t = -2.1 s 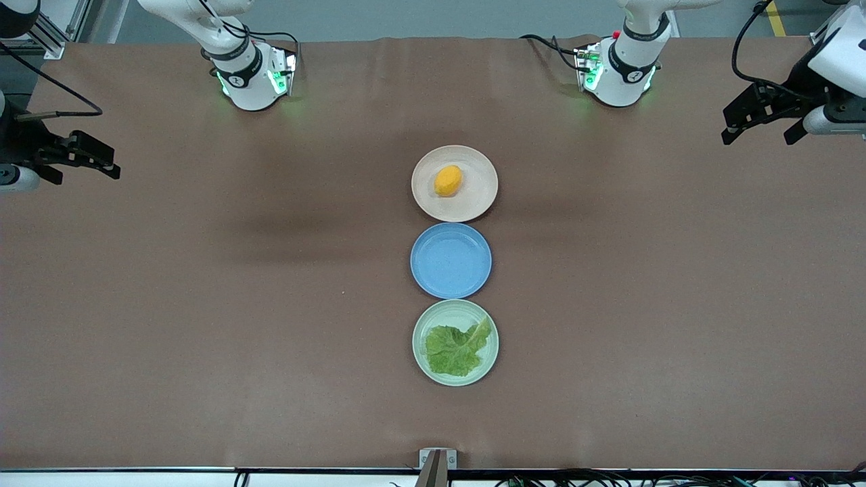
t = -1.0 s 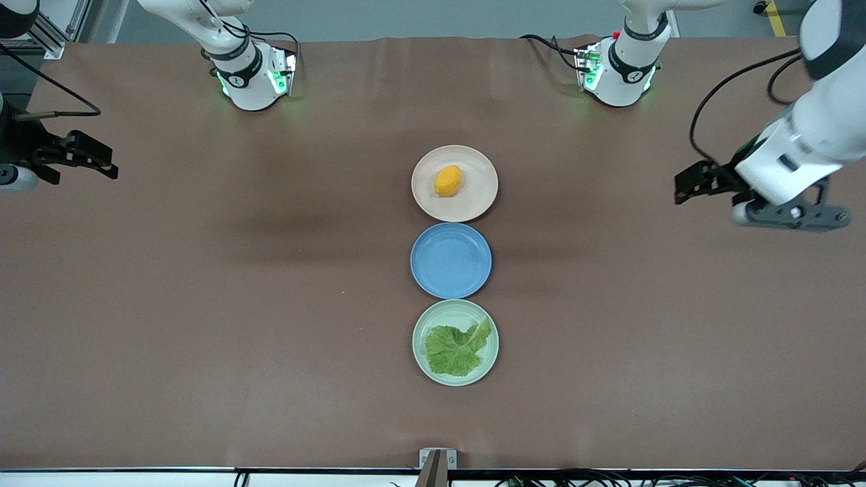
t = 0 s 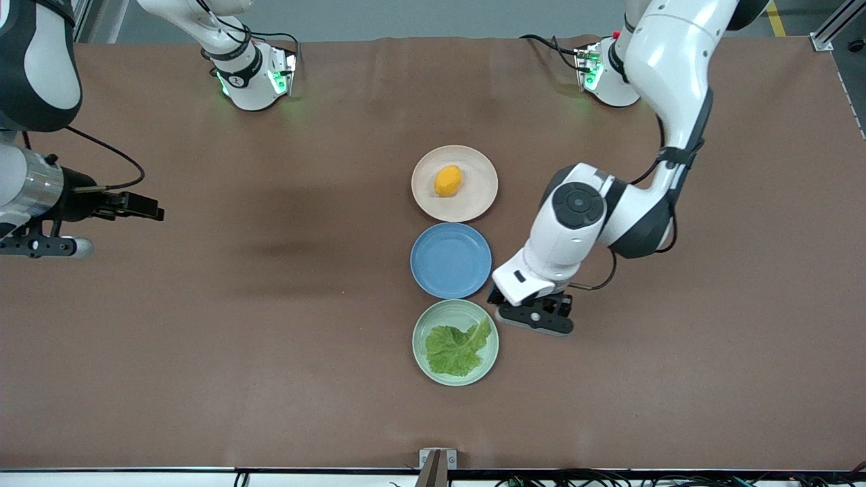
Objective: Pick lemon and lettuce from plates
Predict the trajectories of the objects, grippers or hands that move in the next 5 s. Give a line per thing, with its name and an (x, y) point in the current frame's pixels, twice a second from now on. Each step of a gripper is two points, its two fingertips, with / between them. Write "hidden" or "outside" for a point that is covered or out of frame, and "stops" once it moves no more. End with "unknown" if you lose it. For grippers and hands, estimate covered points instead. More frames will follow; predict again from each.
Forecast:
yellow lemon: (448, 180) (448, 180) (448, 180) (448, 180) (448, 180) (448, 180) (443, 183) (379, 228) (321, 265) (275, 283) (240, 295)
green lettuce leaf: (456, 348) (456, 348) (456, 348) (454, 349) (450, 352) (487, 353) (541, 352) (589, 334) (624, 321) (625, 317) (625, 314)
robot's left gripper: (500, 312)/(542, 323) (458, 327)/(487, 341) (453, 331)/(475, 344) (455, 333)/(472, 345) (462, 341)/(464, 343) (479, 343)/(481, 344) (557, 337)/(559, 337) (606, 311)/(608, 311) (634, 303)/(637, 304) (628, 288)/(662, 298) (654, 243)/(705, 249)
robot's right gripper: (117, 215)/(161, 215) (231, 198)/(271, 214) (344, 185)/(378, 205) (408, 191)/(438, 208) (427, 175)/(455, 193) (430, 176)/(456, 192) (437, 176)/(455, 187) (402, 216)/(421, 227) (299, 264)/(322, 271) (252, 280)/(275, 282) (230, 293)/(252, 294)

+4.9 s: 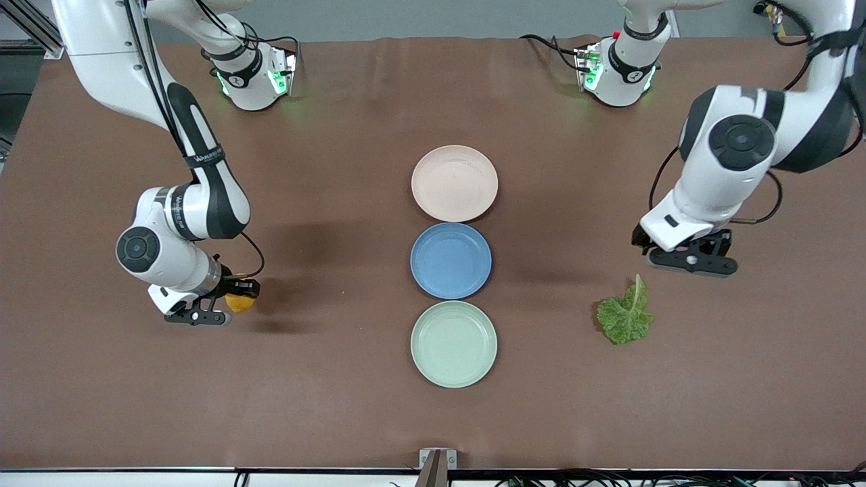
robot's left gripper: (646, 253)/(695, 260) (698, 229)/(757, 230) (714, 191)/(774, 191) (732, 155)/(791, 153) (722, 138)/(781, 137) (721, 140)/(780, 139) (723, 146)/(782, 145) (721, 149)/(779, 148) (716, 155)/(775, 154) stops
robot's right gripper: (231, 293)/(254, 294) (233, 292)/(255, 293) (229, 293)/(253, 294) (205, 296)/(243, 296) (155, 293)/(200, 294) (93, 261)/(139, 260) (68, 252)/(116, 251) (72, 240)/(119, 238) (69, 213)/(117, 210) (66, 191)/(114, 189) (65, 179)/(115, 176)

